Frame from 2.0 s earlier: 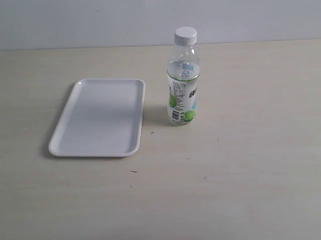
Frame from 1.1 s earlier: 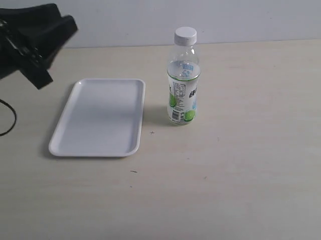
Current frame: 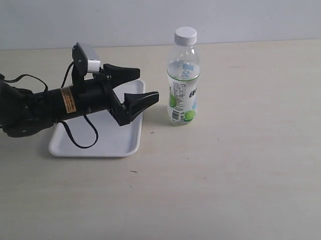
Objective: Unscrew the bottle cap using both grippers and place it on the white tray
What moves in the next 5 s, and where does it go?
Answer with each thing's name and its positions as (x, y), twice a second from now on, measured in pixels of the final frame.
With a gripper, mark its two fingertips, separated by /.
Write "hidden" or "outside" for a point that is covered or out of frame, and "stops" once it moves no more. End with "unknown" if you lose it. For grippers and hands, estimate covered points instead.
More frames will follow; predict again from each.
clear bottle with lime label: (184, 81) (184, 81) (184, 81) (184, 81) (185, 82) (189, 85) (192, 86) stops
white bottle cap: (186, 36) (186, 36) (186, 36) (186, 36) (188, 38) (194, 42) (198, 44) (199, 45) (199, 45) (201, 47) (202, 49)
robot's left gripper: (143, 73)/(161, 95) (157, 75)/(175, 100) (170, 85)/(190, 111) (187, 81)/(209, 106) (192, 87)/(206, 102) (194, 89)/(207, 105) (196, 90)/(208, 108) stops
robot's right gripper: outside outside outside outside outside outside outside outside outside (261, 31)/(262, 31) (184, 28)/(213, 22)

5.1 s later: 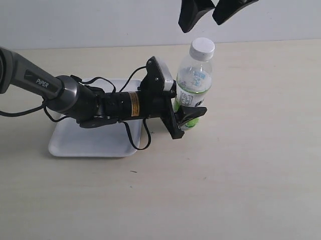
robot's right gripper: (181, 29)/(214, 22) (179, 52)/(210, 43) (188, 58)/(218, 48) (190, 58)/(218, 49) (193, 57)/(214, 50) (193, 59)/(210, 49) (194, 62)/(206, 47) (204, 62)/(208, 43) (209, 63)/(202, 43) (208, 63)/(194, 43) (198, 70)/(191, 37)

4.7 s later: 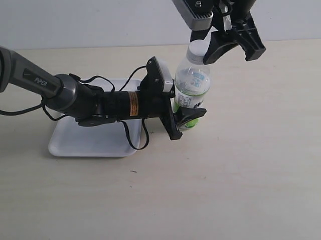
white bottle cap: (199, 52) (199, 52) (200, 52) (200, 52) (201, 51) (201, 51) (200, 51) (198, 48) (196, 46) (192, 44) (192, 45)
robot's right gripper: (207, 64)/(194, 43) (183, 63)/(193, 34) (181, 59)/(215, 48) (185, 54)/(213, 45) (186, 55)/(213, 47) (188, 55)/(209, 48) (191, 60)/(201, 44) (199, 63)/(193, 42) (203, 58)/(187, 38) (196, 45)/(191, 40) (199, 56)/(182, 21)

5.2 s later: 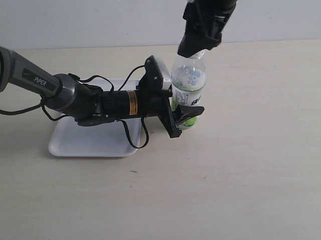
white bottle cap: (194, 47) (194, 47) (194, 47) (194, 47) (194, 47) (195, 46) (194, 46) (193, 46) (193, 41) (193, 40) hidden
robot's right gripper: (182, 55)/(187, 22) (169, 54)/(201, 42) (174, 55)/(207, 44) (180, 48)/(202, 40) (179, 51)/(205, 42) (182, 53)/(202, 45) (185, 57)/(198, 42) (192, 61)/(190, 40) (197, 57)/(181, 37) (199, 52)/(180, 34) (219, 2)/outside

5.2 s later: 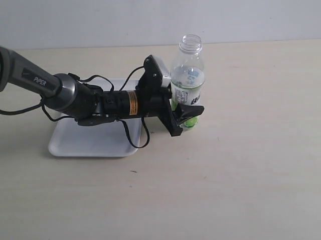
white bottle cap: hidden hidden hidden hidden hidden (102, 98) (99, 118) (102, 128) (102, 131) stops
robot's left gripper: (196, 92)/(207, 111) (195, 93)/(207, 110) (179, 91)/(189, 110) (151, 99)/(155, 108) (118, 77)/(118, 77) (72, 58)/(73, 58) (60, 57)/(60, 57) stops
robot's right gripper: outside outside outside outside (89, 42)/(108, 26) (85, 102)/(105, 89) (86, 122)/(103, 112) (89, 131)/(106, 121) (91, 135)/(108, 125) (91, 135)/(108, 125) (88, 137)/(111, 124)

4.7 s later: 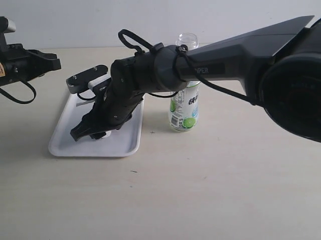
robot's left gripper: (59, 57)/(59, 57) (59, 57)/(59, 57) (59, 56)/(59, 56) (68, 52)/(68, 52) (73, 45)/(73, 45) (63, 60)/(63, 60) (62, 61)/(63, 61) (58, 65)/(58, 65) outside outside outside
robot's right gripper: (90, 136)/(109, 124) (80, 121)/(105, 107) (68, 58)/(96, 46) outside outside (271, 35)/(271, 35) stops

